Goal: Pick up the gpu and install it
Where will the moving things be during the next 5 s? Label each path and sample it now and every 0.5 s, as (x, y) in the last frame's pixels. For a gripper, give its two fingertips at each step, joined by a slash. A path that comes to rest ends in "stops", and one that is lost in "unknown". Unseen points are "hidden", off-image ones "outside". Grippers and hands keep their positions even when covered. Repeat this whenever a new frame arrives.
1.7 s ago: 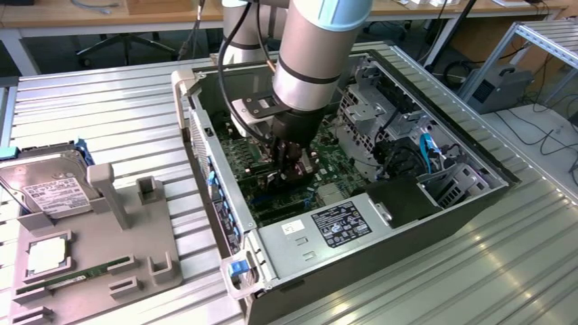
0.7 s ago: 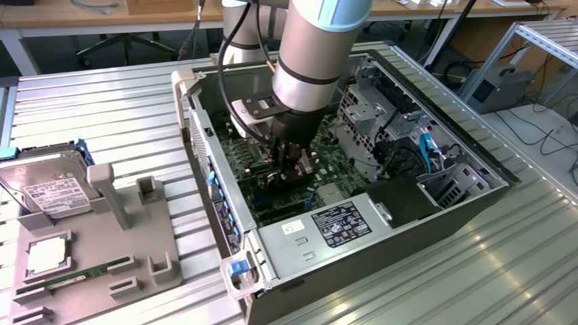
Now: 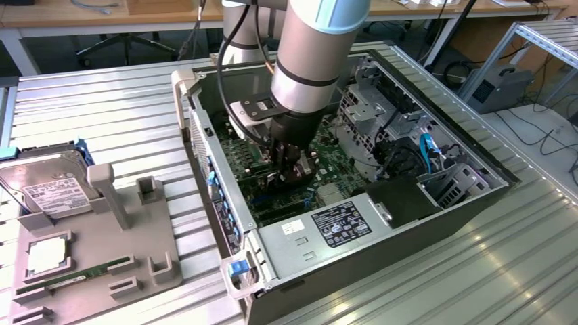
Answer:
gripper: (273, 172)/(278, 180) (273, 172)/(278, 180) (273, 172)/(278, 180) (273, 173)/(278, 181) (273, 173)/(278, 181) (268, 162)/(284, 189) (268, 152)/(288, 185) (270, 136)/(291, 170) (274, 113)/(297, 148) stops

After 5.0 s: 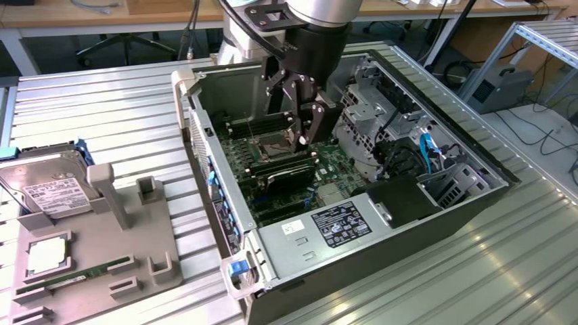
gripper: (274, 112)/(297, 147) (274, 112)/(297, 147) (279, 124)/(289, 140) (284, 132)/(284, 133) (284, 132)/(284, 133) (284, 132)/(284, 133) (284, 132)/(284, 133) (290, 132)/(291, 132) (291, 137)/(291, 137) stops

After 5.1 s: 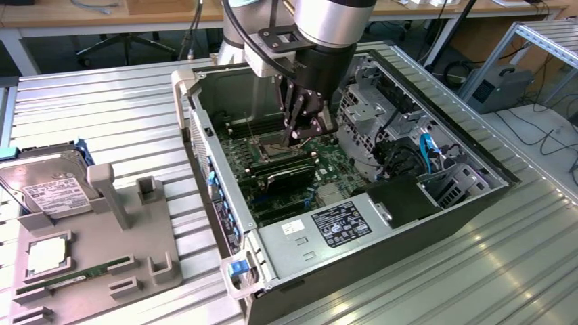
gripper: (291, 140)/(291, 141) (291, 141)/(291, 141) (290, 144)/(290, 144) (289, 150)/(289, 150) (287, 156)/(287, 156) (283, 158)/(283, 158) (280, 157)/(280, 157) (278, 160)/(278, 160) (280, 161)/(280, 161) (281, 163)/(281, 163) (280, 167)/(280, 167)

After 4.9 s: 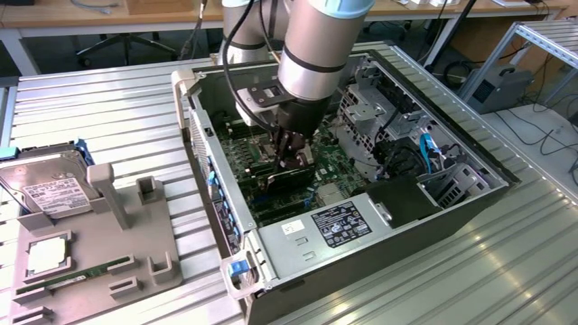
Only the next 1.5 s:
gripper: (280, 166)/(280, 167) (281, 167)/(281, 168) (281, 168)/(281, 169) (284, 154)/(284, 155)

